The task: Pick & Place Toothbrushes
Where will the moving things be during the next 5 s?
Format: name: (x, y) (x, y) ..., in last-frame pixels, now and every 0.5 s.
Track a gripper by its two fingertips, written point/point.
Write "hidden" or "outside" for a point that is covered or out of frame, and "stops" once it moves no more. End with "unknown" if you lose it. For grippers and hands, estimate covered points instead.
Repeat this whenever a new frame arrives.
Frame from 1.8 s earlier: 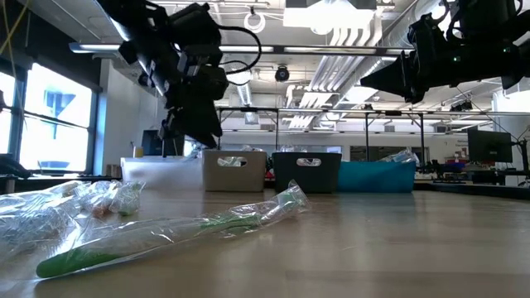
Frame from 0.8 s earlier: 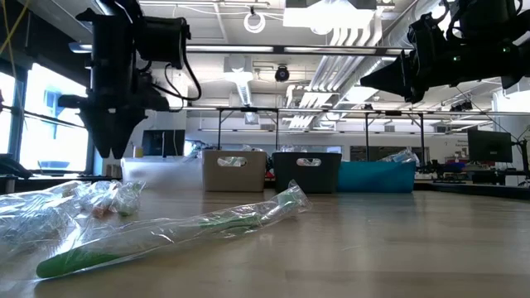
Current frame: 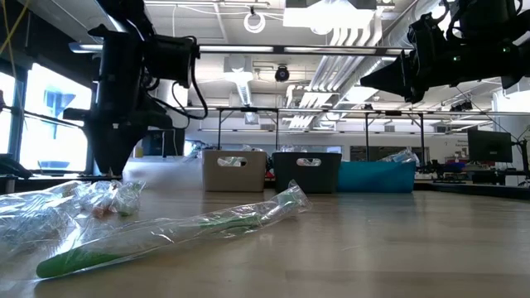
wrapped red and white toothbrush: (73, 191) (73, 191) (86, 190) stops
wrapped green toothbrush: (128, 200) (128, 200) (135, 200) (142, 199) stops
robot's left gripper: (105, 170)/(115, 172) (84, 186)/(95, 189) (111, 189)/(122, 190) (136, 171)/(146, 170) (139, 166)/(151, 165) (140, 166)/(152, 165) (151, 165)/(163, 162) (151, 164)/(163, 163) (145, 183)/(157, 183) (147, 182)/(159, 182) (156, 162)/(167, 162)

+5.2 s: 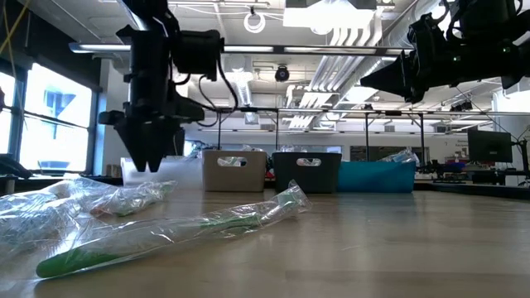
wrapped red and white toothbrush: (86, 190) (90, 190) (96, 190) (99, 189) (96, 190) (133, 178) (170, 167) (213, 149) (253, 129) (279, 103) (291, 89)
robot's left gripper: (142, 169)/(153, 170) (138, 184)/(150, 184) (139, 190)/(151, 190) (139, 196)/(149, 197) (149, 196)/(150, 196) (157, 196)/(158, 196) (207, 163)/(208, 163) (232, 146)/(233, 145) (276, 107)/(277, 107) (294, 76)/(294, 75) (305, 57)/(305, 56)
robot's right gripper: (360, 82)/(360, 82) (360, 82)/(360, 82) (360, 82)/(360, 82) (360, 83)/(361, 83) (360, 83)/(361, 83) (360, 83)/(360, 83) (359, 65)/(359, 65) (361, 79)/(361, 79) stops

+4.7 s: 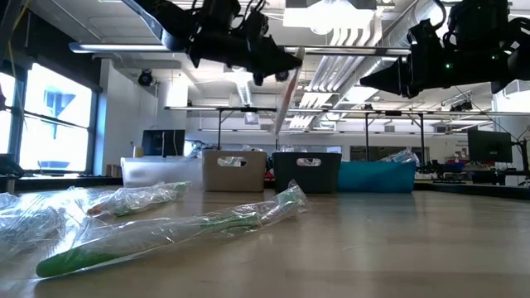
wrapped red and white toothbrush: (288, 93) (292, 87) (295, 83) (294, 83) (294, 84) (293, 84) (294, 83) (298, 82) (307, 84) (315, 98) (316, 121)
robot's left gripper: (300, 65)/(301, 64) (306, 56)/(306, 55) (306, 56)/(306, 55) (306, 56)/(306, 55) (306, 56)/(306, 56) (306, 56)/(306, 56) (305, 58)/(306, 56) (282, 56)/(283, 51) (257, 73)/(257, 67) (237, 60)/(237, 60) (216, 63)/(216, 63)
robot's right gripper: (360, 81)/(360, 81) (359, 76)/(360, 81) (337, 79)/(337, 85) (298, 85)/(300, 90) (292, 77)/(293, 83) (293, 80)/(293, 81) (293, 80)/(293, 81) (294, 80)/(294, 80) (305, 86)/(305, 86) (316, 89)/(316, 89) (318, 96)/(318, 96)

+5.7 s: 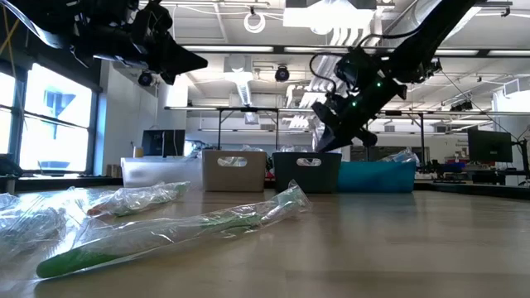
wrapped red and white toothbrush: (317, 152) (314, 159) (311, 164) stops
robot's left gripper: (208, 64)/(208, 63) (208, 64)/(208, 64) (207, 69)/(207, 68) (201, 85)/(201, 84) (184, 90)/(184, 90) (151, 70)/(151, 69) (102, 68)/(101, 67) (78, 110)/(77, 109) (2, 131)/outside (22, 152)/outside outside
robot's right gripper: (318, 151)/(318, 151) (316, 157)/(319, 158) (313, 124)/(320, 129) (334, 63)/(336, 68) (337, 69)/(337, 71) (318, 96)/(318, 98) (308, 89)/(307, 92) (301, 80)/(300, 83) (300, 78)/(299, 82) (299, 83)/(299, 86) (300, 84)/(300, 87)

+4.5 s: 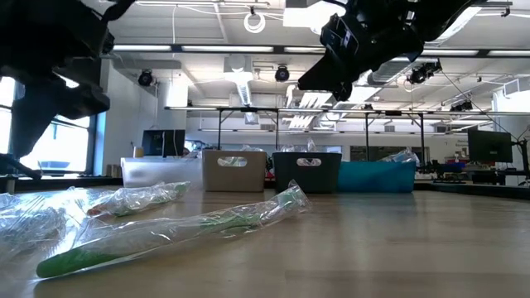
wrapped orange and white toothbrush: (23, 209) (22, 210) (17, 206) (13, 202) (22, 178) (52, 140) (85, 103) (117, 68) (146, 43) (173, 24) (212, 22)
wrapped orange toothbrush: (119, 202) (119, 202) (143, 201) (166, 200) (171, 199) stops
wrapped green toothbrush: (149, 199) (149, 199) (168, 199) (187, 198) stops
wrapped blue toothbrush: (33, 225) (33, 225) (50, 225) (68, 225) stops
robot's left gripper: (22, 152)/outside outside outside outside outside (42, 139)/(42, 139) (82, 102)/(82, 102) (115, 70)/(115, 70) (142, 43)/(142, 43) (174, 18)/(174, 18) (215, 25)/(215, 25)
robot's right gripper: (299, 83)/(299, 86) (300, 84)/(300, 87) (300, 85)/(300, 88) (302, 88)/(302, 91) (304, 90)/(304, 93) (315, 100)/(314, 103) (315, 100)/(314, 103) (315, 100)/(314, 103) (310, 95)/(310, 98) (296, 72)/(296, 76) (283, 16)/(282, 20)

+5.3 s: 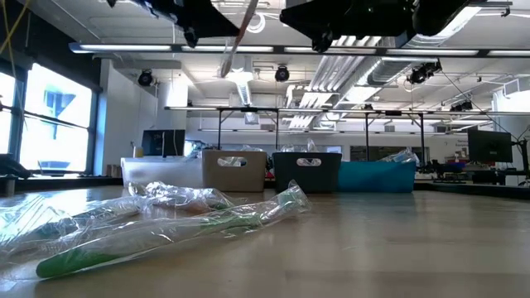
wrapped orange and white toothbrush: (242, 30) (259, 37) (262, 39) (265, 41) (268, 42) (268, 42) (268, 43) (268, 43) (273, 54) (284, 75) (295, 96)
robot's left gripper: (238, 34)/(238, 34) (255, 42)/(255, 42) (265, 46)/(265, 46) (265, 46)/(265, 46) (265, 46)/(265, 46) (265, 47)/(265, 47) (264, 50)/(265, 49) (264, 55)/(264, 47) (261, 56)/(261, 49) (247, 57)/(247, 50) (231, 77)/(232, 72)
robot's right gripper: (282, 13)/(281, 16) (280, 26)/(281, 33) (268, 34)/(268, 45) (268, 28)/(268, 36) (268, 31)/(268, 33) (268, 32)/(268, 33) (268, 32)/(268, 34) (268, 32)/(268, 33) (268, 38)/(268, 40) (280, 64)/(281, 65) (303, 101)/(304, 102)

